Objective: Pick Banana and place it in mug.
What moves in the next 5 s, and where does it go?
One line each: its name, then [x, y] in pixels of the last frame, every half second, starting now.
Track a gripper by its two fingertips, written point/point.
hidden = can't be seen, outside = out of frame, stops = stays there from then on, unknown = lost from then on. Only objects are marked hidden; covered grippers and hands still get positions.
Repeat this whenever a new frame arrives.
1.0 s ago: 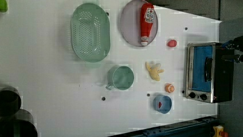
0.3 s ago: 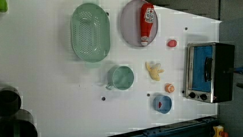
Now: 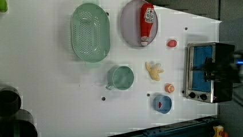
yellow peeled plush banana: [155, 72] [155, 72] [155, 72] [155, 72] [160, 72] [187, 71] [190, 68] [153, 84] [136, 79] [127, 75] [124, 76]
black robot gripper: [191, 69]/[194, 69] [161, 77]/[164, 77] [154, 77]/[157, 76] [153, 76]/[156, 76] [157, 77]/[159, 77] [184, 77]/[186, 77] [184, 75]/[188, 75] [149, 91]/[152, 91] [132, 84]/[135, 84] [125, 79]/[129, 79] [146, 75]/[149, 75]

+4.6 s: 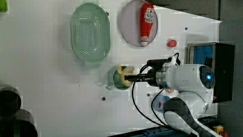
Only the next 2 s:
yellow peeled plush banana: [126, 75] [123, 77] [120, 78] stops
black robot gripper: [124, 78]/[128, 78] [154, 73]/[157, 74] [183, 69]/[187, 69] [208, 70]/[210, 70] [223, 72]/[226, 71]

